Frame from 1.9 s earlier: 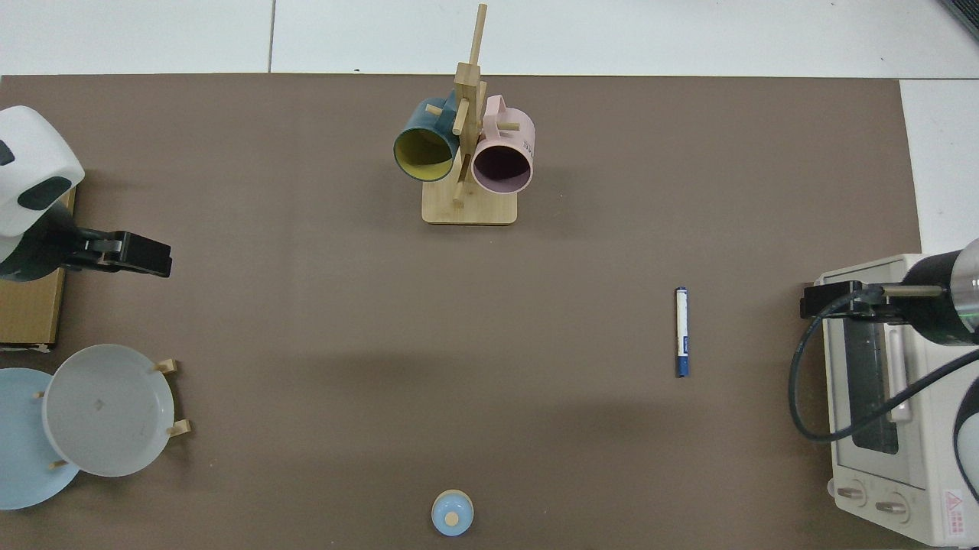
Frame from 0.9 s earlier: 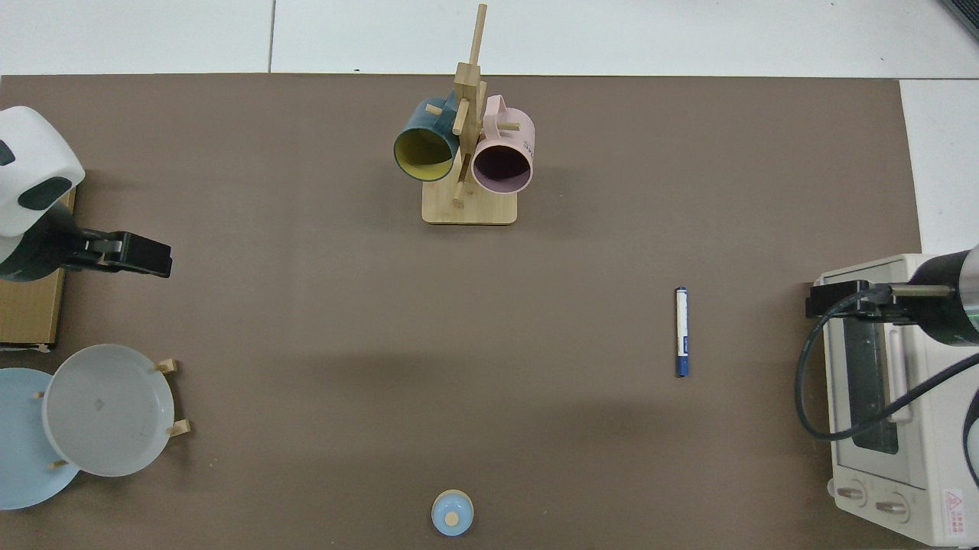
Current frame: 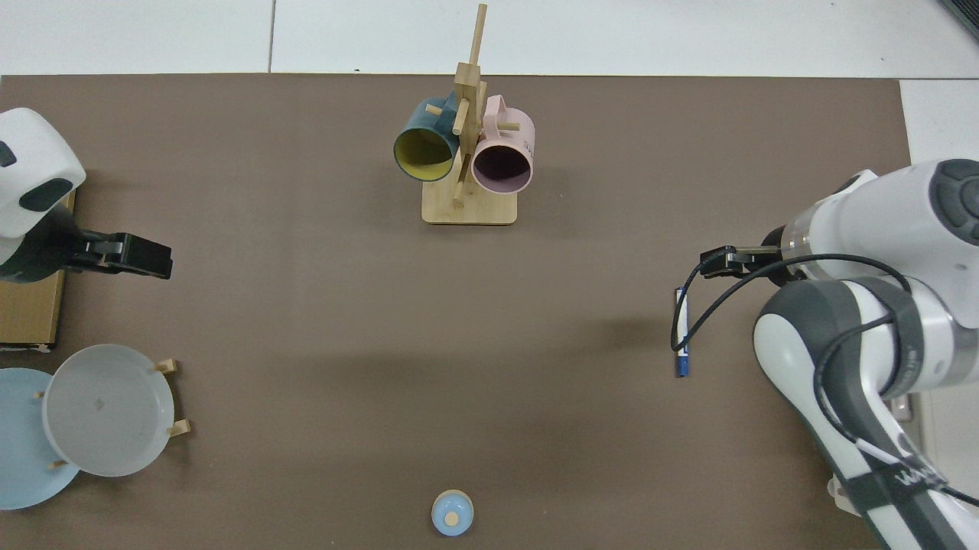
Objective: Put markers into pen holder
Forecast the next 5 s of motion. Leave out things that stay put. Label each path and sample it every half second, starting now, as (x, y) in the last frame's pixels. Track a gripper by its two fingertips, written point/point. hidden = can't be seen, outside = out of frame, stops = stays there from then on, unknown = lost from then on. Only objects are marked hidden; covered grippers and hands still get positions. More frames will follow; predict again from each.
white marker with blue cap: (682, 332) (682, 332) (682, 332) hidden hidden (683, 316) (619, 328) (543, 346) (493, 353) (483, 350) (484, 352)
robot's left gripper: (164, 270)/(80, 265) (164, 272)/(81, 266) (164, 273)/(82, 268) (148, 288)/(73, 261) (128, 303)/(74, 247) (147, 313)/(118, 242) (231, 335)/(218, 264) (313, 363)/(314, 292) (433, 411)/(425, 341) (453, 406)/(441, 340) (469, 383)/(462, 347)
robot's right gripper: (771, 276)/(707, 273) (734, 298)/(678, 295) (719, 312)/(665, 310) (696, 315)/(672, 313) (691, 312)/(681, 311) (703, 299)/(694, 293) (652, 314)/(645, 304) (565, 346)/(561, 334) (515, 353)/(512, 341) stops

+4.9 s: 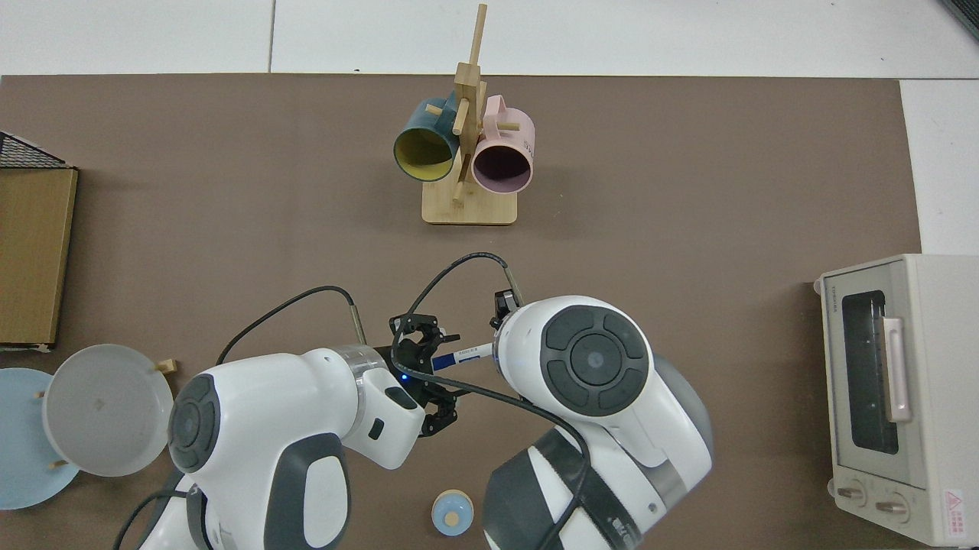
white marker with blue cap: (483, 351) (486, 354) (487, 357) (391, 341) (236, 318) (65, 297) hidden hidden hidden hidden hidden
robot's left gripper: (465, 390)/(454, 338) (468, 367)/(465, 354) (471, 369)/(469, 357) (393, 359)/(392, 348) (214, 332)/(212, 321) (20, 323)/(15, 310) outside outside outside outside outside
robot's right gripper: (509, 350)/(506, 339) (512, 355)/(508, 343) (545, 361)/(523, 327) (720, 336)/(655, 293) (869, 329)/(793, 317) (898, 296)/(821, 292) (903, 289)/(825, 286) (910, 285)/(829, 284) (899, 285)/(820, 283) (900, 284)/(821, 282) (909, 284)/(831, 280)

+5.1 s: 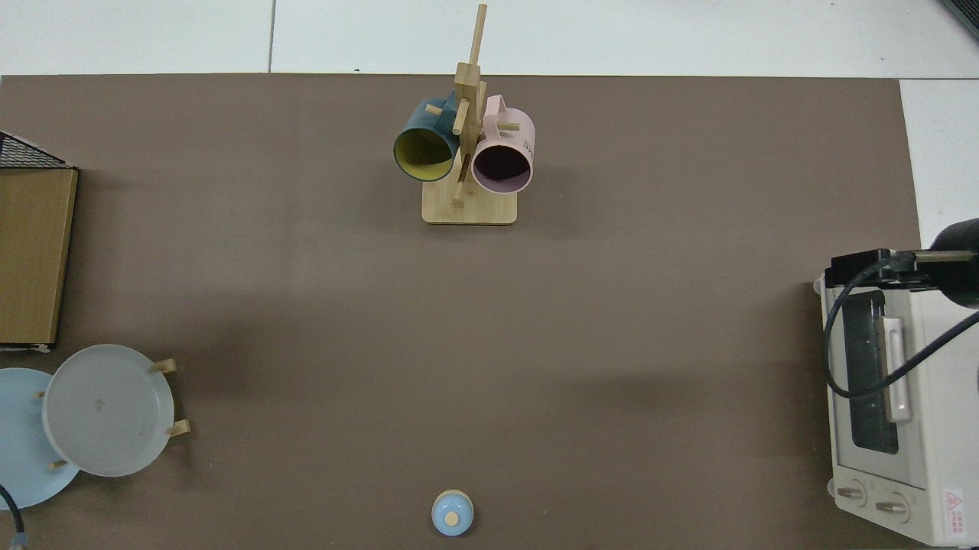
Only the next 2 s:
robot's left gripper: outside outside (61, 301)/(21, 251) (181, 271)/(109, 252) (131, 272)/(40, 270)

